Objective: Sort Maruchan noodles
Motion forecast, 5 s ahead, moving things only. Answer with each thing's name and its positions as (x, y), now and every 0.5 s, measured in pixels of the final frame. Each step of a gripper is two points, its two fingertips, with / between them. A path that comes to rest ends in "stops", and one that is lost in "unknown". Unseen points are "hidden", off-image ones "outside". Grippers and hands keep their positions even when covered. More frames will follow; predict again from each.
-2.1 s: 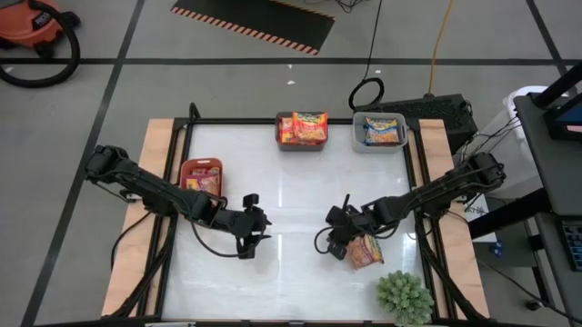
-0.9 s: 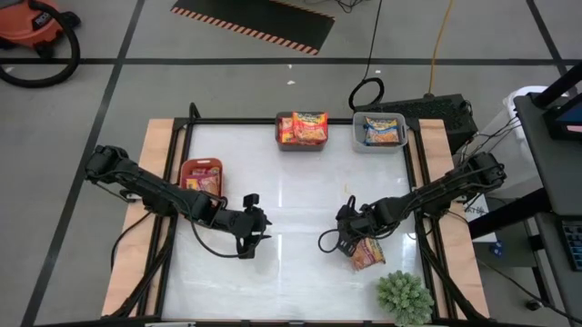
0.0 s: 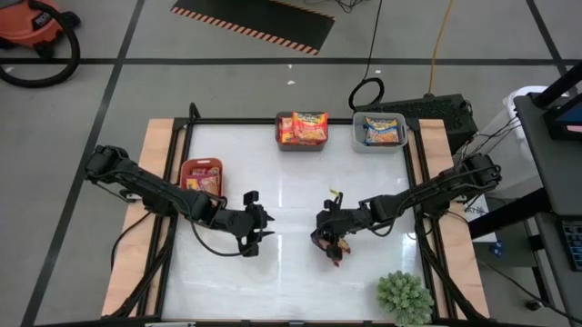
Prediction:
robot's left gripper: (274, 220)/(274, 232) (271, 224)/(270, 237) (270, 224)/(270, 236) (272, 225)/(273, 237) (274, 228)/(275, 240) (276, 236)/(276, 248) (280, 234)/(280, 246) (280, 235)/(280, 247) (281, 236)/(280, 248) (285, 233)/(284, 245) (290, 231)/(289, 242)
robot's right gripper: (311, 236)/(311, 235) (314, 244)/(314, 238) (332, 240)/(334, 233) (340, 252)/(342, 244) (344, 259)/(346, 251) (344, 258)/(346, 249) (346, 257)/(348, 246) (350, 250)/(352, 237) (349, 252)/(349, 242) (349, 245)/(349, 241) (349, 243)/(349, 243)

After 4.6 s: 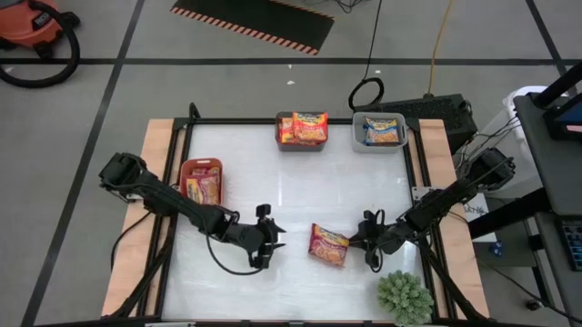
robot's left gripper: (285, 233)/(285, 245) (292, 231)/(291, 242) (296, 225)/(296, 236) (294, 220)/(294, 231) (286, 214)/(286, 227) (292, 223)/(292, 240) (301, 230)/(300, 246) (302, 230)/(301, 242) (302, 232)/(301, 243) (306, 233)/(305, 244) (302, 236)/(302, 237)
robot's right gripper: (349, 245)/(349, 242) (348, 242)/(348, 242) (341, 234)/(341, 234) (336, 230)/(336, 230) stops

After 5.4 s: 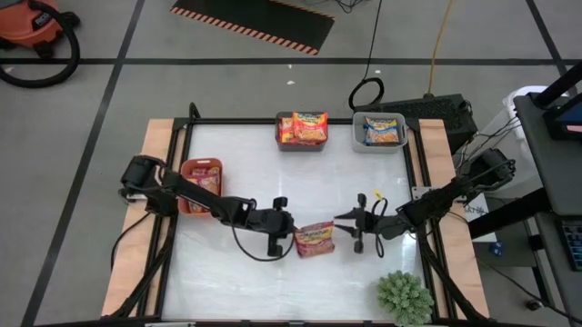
pink Maruchan noodle packet: (314, 239) (286, 216) (263, 193) (238, 177) (218, 173) (209, 183) (203, 185) (201, 188) stops
robot's left gripper: (298, 231)/(298, 231) (282, 208)/(282, 208) (259, 190)/(259, 190) (231, 167)/(231, 167) (209, 162)/(209, 162) (192, 174)/(192, 174) (185, 187)/(185, 187) (180, 198)/(181, 200) (168, 215)/(169, 222) (172, 210)/(173, 217) (179, 205)/(179, 212)
robot's right gripper: (333, 225)/(333, 219) (333, 218)/(336, 209) (333, 217)/(336, 209) (334, 217)/(337, 209) (334, 217)/(337, 209) (334, 217)/(337, 209) (334, 217)/(337, 209) (334, 217)/(337, 209) (334, 217)/(337, 209) (334, 217)/(337, 209) (333, 212)/(336, 204)

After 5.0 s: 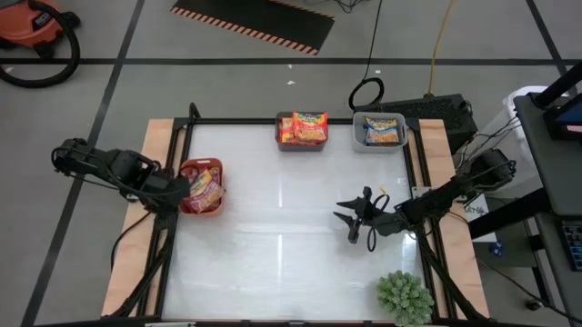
robot's left gripper: (179, 205)/(179, 212) (207, 189)/(208, 197) (206, 178)/(209, 185) (194, 167)/(198, 173) (201, 170)/(204, 177) (227, 169)/(228, 177) (232, 173)/(233, 181) (233, 186)/(233, 187) (239, 184)/(239, 184) (240, 188)/(240, 188) (236, 189)/(236, 190)
robot's right gripper: (333, 212)/(336, 204) (333, 212)/(336, 204) (333, 213)/(336, 205) (333, 213)/(336, 206) (331, 213)/(334, 205) (333, 198)/(334, 197) (341, 176)/(341, 176) (345, 180)/(345, 180) (348, 185)/(348, 185) stops

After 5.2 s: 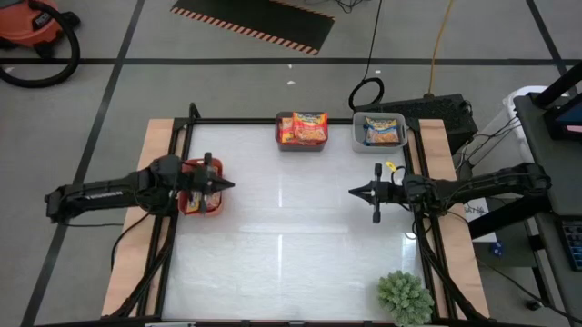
robot's left gripper: (235, 186)/(235, 186) (235, 183)/(235, 183) (236, 185)/(236, 185) (236, 185)/(236, 185) (236, 182)/(236, 182) (236, 183)/(236, 183) (236, 182)/(236, 182) (235, 184)/(235, 184) (235, 191)/(235, 192) (233, 197)/(233, 198) (230, 205)/(230, 205)
robot's right gripper: (349, 191)/(349, 191) (351, 190)/(351, 190) (357, 189)/(357, 189) (360, 195)/(360, 195) (363, 187)/(363, 187) (366, 183)/(366, 183) (364, 194)/(364, 194) (364, 200)/(364, 200) stops

